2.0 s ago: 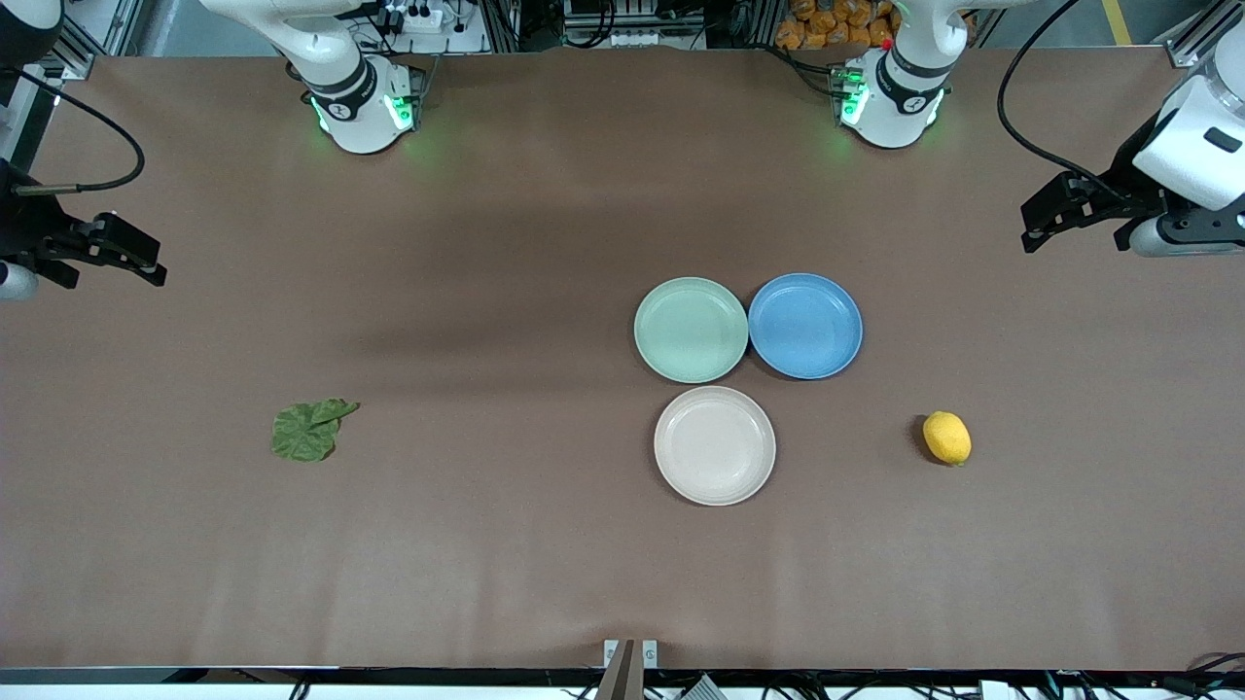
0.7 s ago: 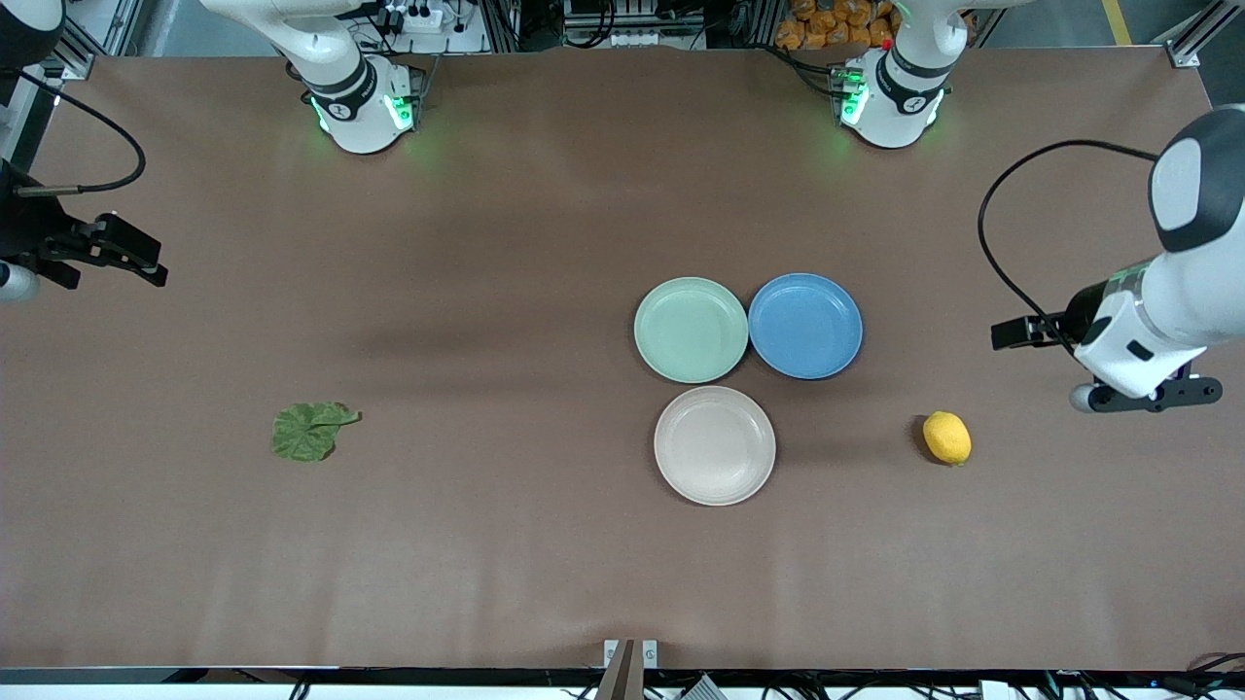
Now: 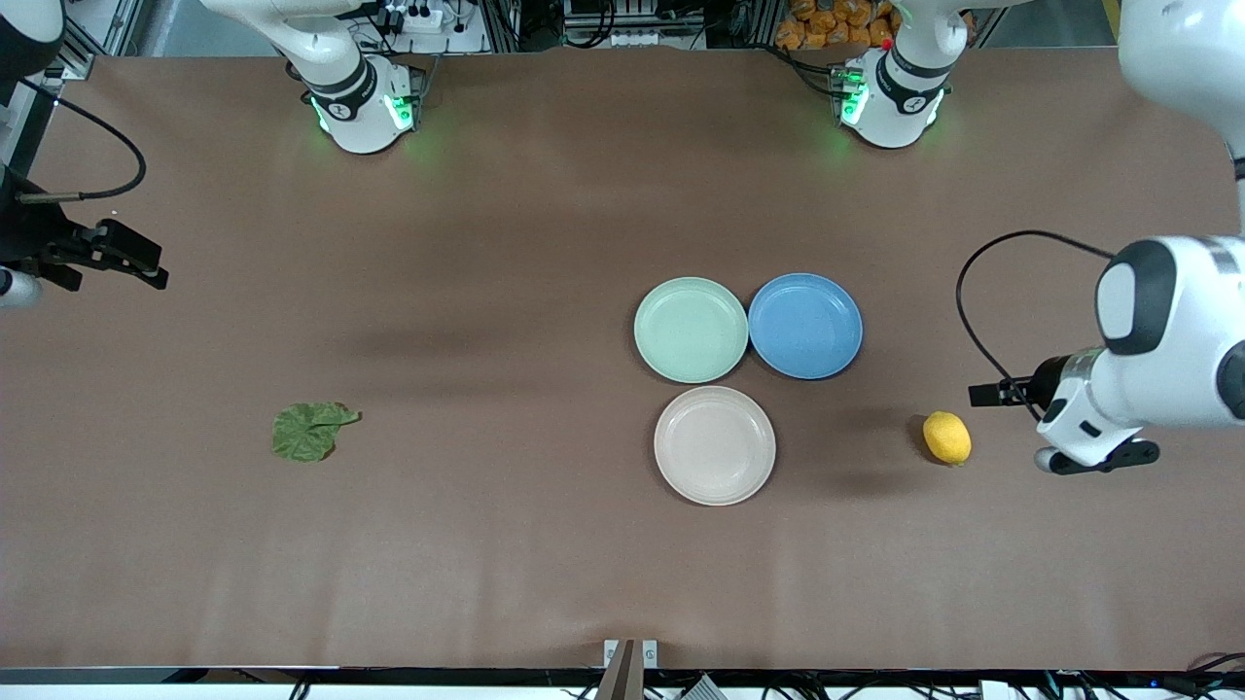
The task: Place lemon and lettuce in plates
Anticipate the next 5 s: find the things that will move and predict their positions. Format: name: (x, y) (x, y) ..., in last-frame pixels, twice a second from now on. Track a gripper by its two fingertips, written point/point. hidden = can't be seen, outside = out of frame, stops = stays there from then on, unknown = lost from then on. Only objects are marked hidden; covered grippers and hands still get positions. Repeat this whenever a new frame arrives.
yellow lemon: (945, 437) (945, 437) (945, 437) (945, 437) (945, 437) (945, 437) (944, 437) (939, 441) (897, 456) (831, 473) (779, 473)
green lettuce leaf: (311, 430) (311, 430) (311, 430) (311, 430) (311, 432) (312, 435) (314, 438) (370, 439) (517, 391) (648, 328) (689, 298)
robot's left gripper: (973, 396)/(1033, 387) (951, 415)/(1006, 406) (939, 437)/(992, 426) (937, 447)/(985, 429) (931, 451)/(978, 433) (922, 447)/(968, 430) (924, 445)/(960, 431) (923, 449)/(955, 436) (887, 465)/(918, 451) (810, 489)/(837, 470) (751, 478)/(778, 458)
robot's right gripper: (83, 284)/(162, 282) (117, 314)/(189, 314) (201, 382)/(261, 383) (262, 412)/(315, 412) (286, 415)/(335, 415) (308, 416)/(327, 416) (318, 417)/(319, 417) (369, 422)/(371, 422) (533, 375)/(535, 375) (663, 314)/(665, 315) (703, 283)/(707, 285)

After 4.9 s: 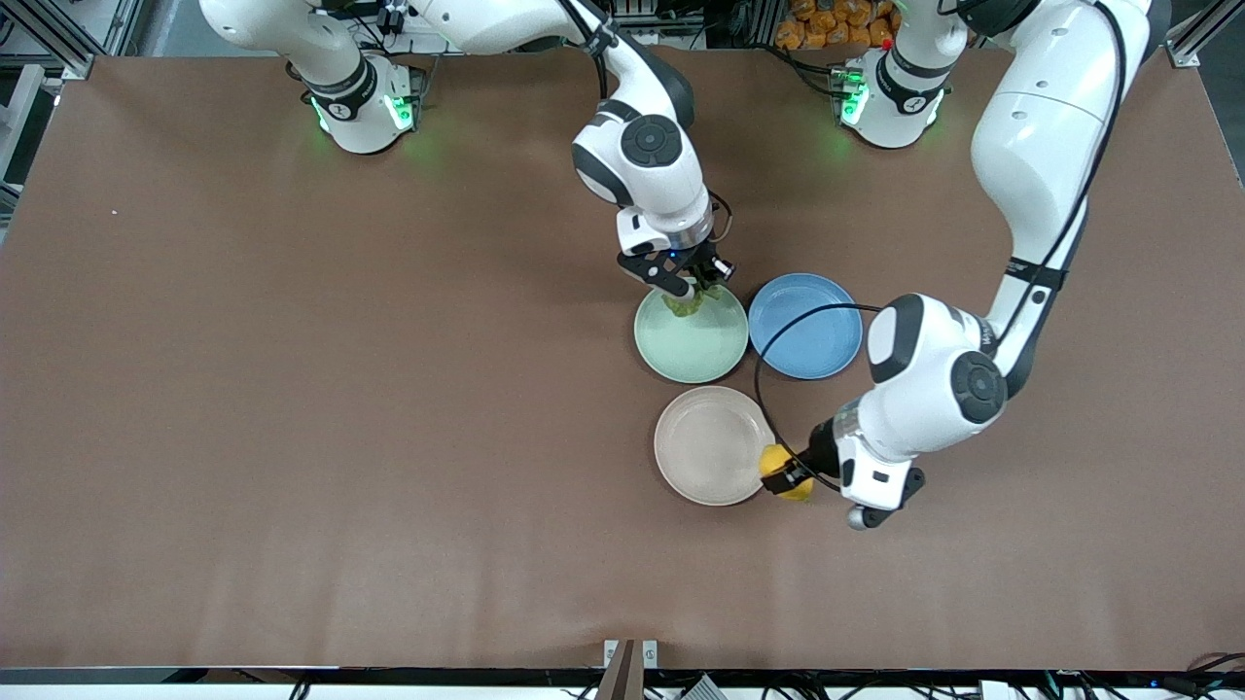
yellow lemon: (786, 473) (762, 476) (738, 479) (714, 482) (704, 463) stops
green lettuce leaf: (689, 294) (691, 309) (693, 323) (694, 338) stops
robot's left gripper: (765, 484)/(791, 464) (714, 459)/(744, 442) (704, 466)/(748, 444) (791, 491)/(830, 460) (889, 482)/(923, 444) (887, 428)/(919, 395) (874, 375)/(908, 348) (884, 359)/(920, 332) (928, 341)/(983, 321) (966, 302)/(1036, 291) (1008, 254)/(1086, 243)
robot's right gripper: (704, 283)/(706, 284) (688, 295)/(713, 308) (587, 322)/(645, 338) (394, 351)/(464, 356) (166, 329)/(244, 327) (71, 309)/(151, 306) (38, 274)/(121, 270) (72, 247)/(152, 240) (100, 247)/(181, 238) (73, 243)/(160, 237) (70, 244)/(156, 238)

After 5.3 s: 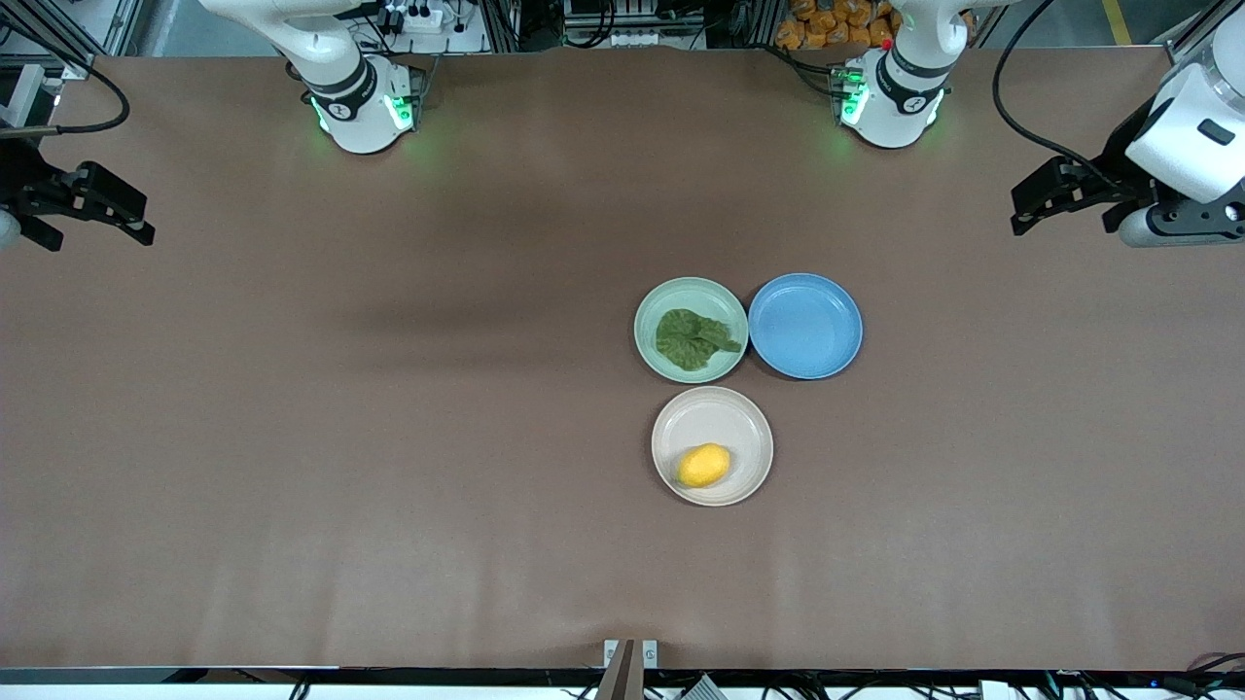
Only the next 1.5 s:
robot's left gripper: (1018, 230)/(1101, 227) (1031, 226)/(1118, 225) (1039, 241)/(1127, 241) (1029, 247)/(1117, 248)

